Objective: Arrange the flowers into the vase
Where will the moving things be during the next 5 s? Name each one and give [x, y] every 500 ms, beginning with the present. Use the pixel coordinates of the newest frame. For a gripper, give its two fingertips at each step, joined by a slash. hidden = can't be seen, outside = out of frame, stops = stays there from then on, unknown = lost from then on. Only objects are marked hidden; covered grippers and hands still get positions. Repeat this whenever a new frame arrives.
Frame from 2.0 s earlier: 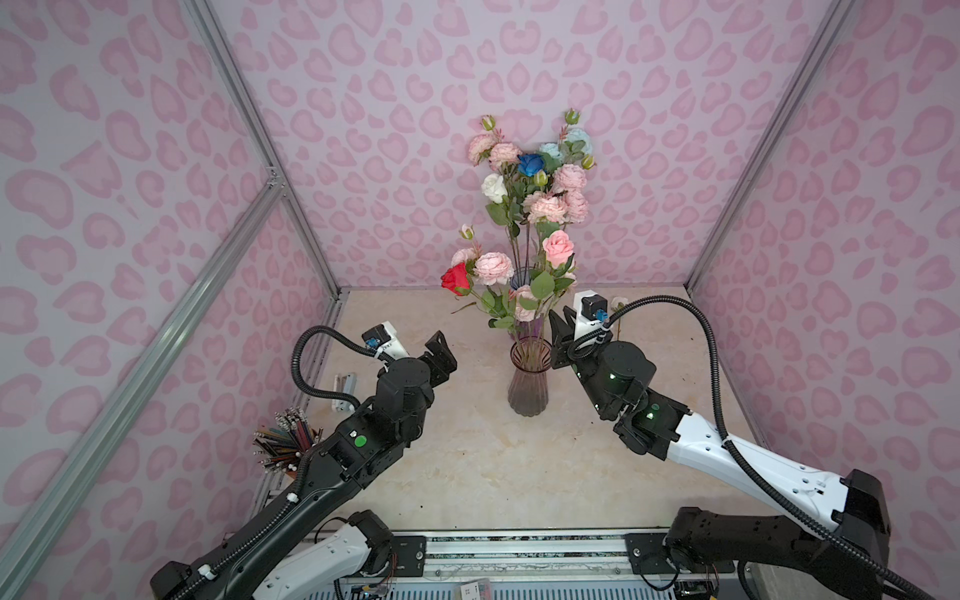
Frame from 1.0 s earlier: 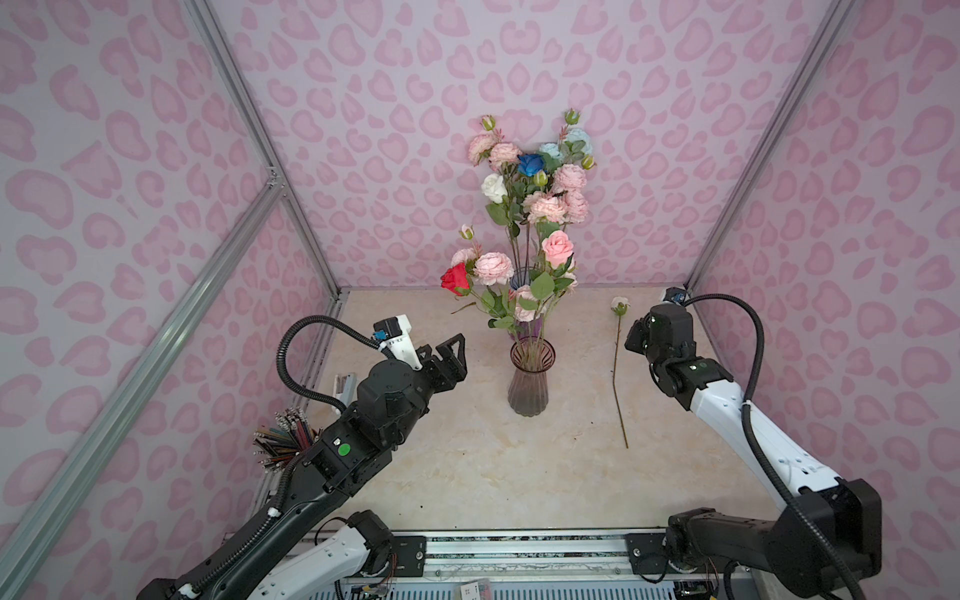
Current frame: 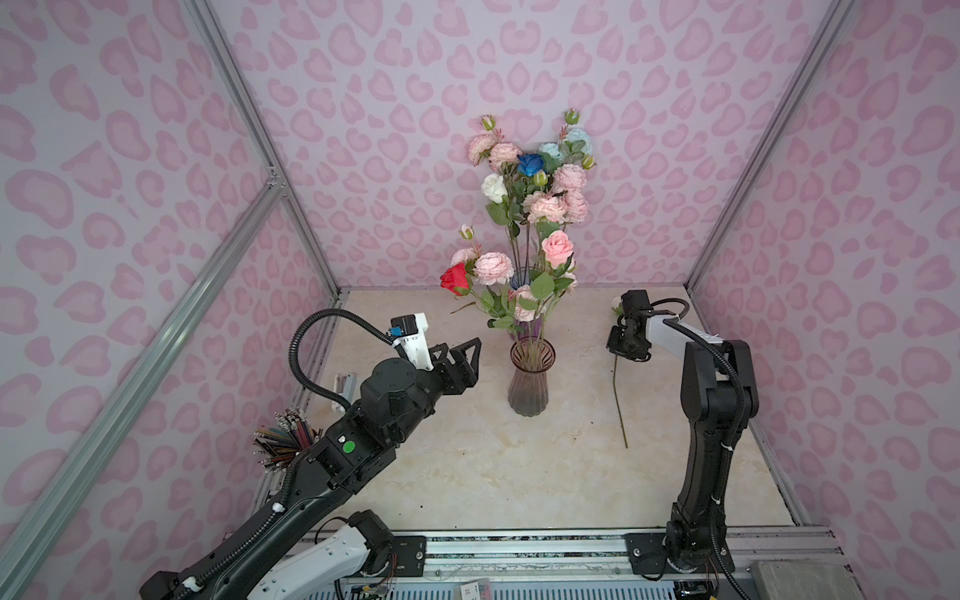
white long-stemmed rose: [617, 371] [619, 364] [614, 312] [605, 260] [579, 235] [555, 276] [537, 327] [531, 329] [501, 348] [494, 342] [488, 337]
robot's left gripper: [448, 345]/[479, 341] [448, 345]/[479, 341] [429, 345]/[465, 334] [389, 358]/[416, 329] [402, 357]/[428, 330] stops
robot's right gripper: [615, 350]/[622, 353] [621, 345]/[622, 345] [618, 302]/[619, 302] [604, 271]/[605, 271] [564, 240]/[566, 239] [548, 271]/[551, 270] [531, 310]/[542, 307] [544, 317]/[558, 313] [559, 313]/[574, 310] [580, 309]/[595, 307] [603, 312]/[622, 311]

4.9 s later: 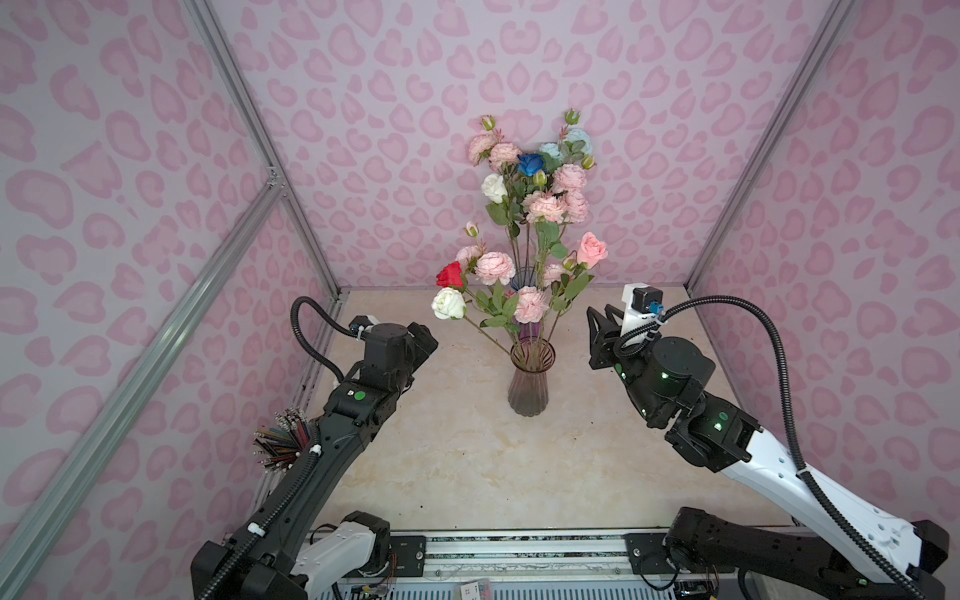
robot's left gripper: [400, 355]/[426, 328] [382, 330]/[415, 311] [359, 376]/[396, 351] [369, 375]/[411, 363] [387, 366]/[427, 366] [391, 369]/[428, 373] [369, 369]/[407, 367] stops
robot's right gripper: [589, 309]/[605, 307] [629, 335]/[678, 336] [610, 351]/[656, 349] [612, 362]/[658, 361] [612, 354]/[658, 353] [602, 362]/[646, 353] [599, 358]/[642, 348] [615, 360]/[658, 355] [621, 389]/[660, 386] [632, 361]/[671, 364] [632, 363]/[670, 366]

